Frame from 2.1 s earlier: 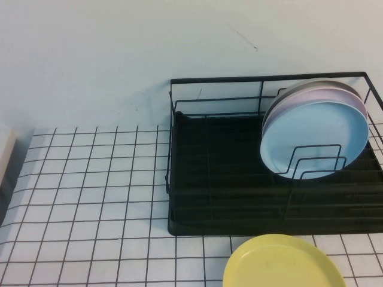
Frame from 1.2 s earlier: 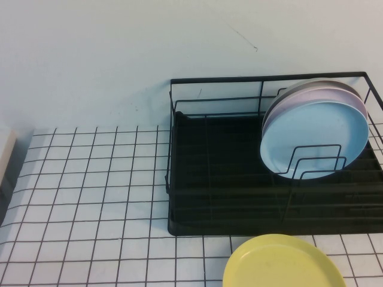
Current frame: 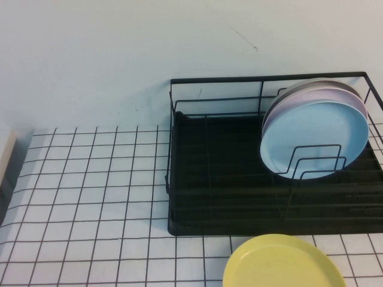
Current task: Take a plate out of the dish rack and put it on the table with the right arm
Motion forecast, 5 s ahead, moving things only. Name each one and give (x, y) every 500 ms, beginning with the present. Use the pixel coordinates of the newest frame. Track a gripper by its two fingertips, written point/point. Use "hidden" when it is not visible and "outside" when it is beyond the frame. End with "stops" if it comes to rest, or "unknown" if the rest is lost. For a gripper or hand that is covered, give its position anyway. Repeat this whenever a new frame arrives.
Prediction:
light blue plate: (314, 141) (314, 141) (314, 141) (314, 141) (314, 141) (314, 141) (314, 141) (313, 139) (317, 118) (341, 19) (326, 230)
right gripper: outside outside outside outside outside (378, 126)/(382, 99) (346, 123)/(356, 96) (335, 118)/(340, 102) (335, 111)/(338, 108) outside (379, 267)/(382, 271)

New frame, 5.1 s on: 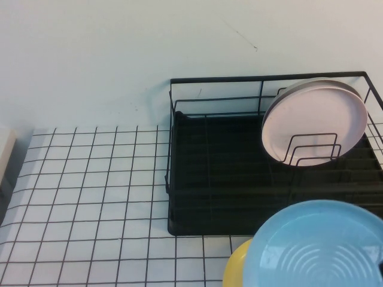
light blue plate: (323, 273) (302, 267) (293, 277) (285, 284) stops
right gripper: (379, 267)/(382, 271) (346, 259)/(349, 263) (344, 254)/(342, 263) (362, 220)/(363, 232) outside outside outside outside outside outside outside

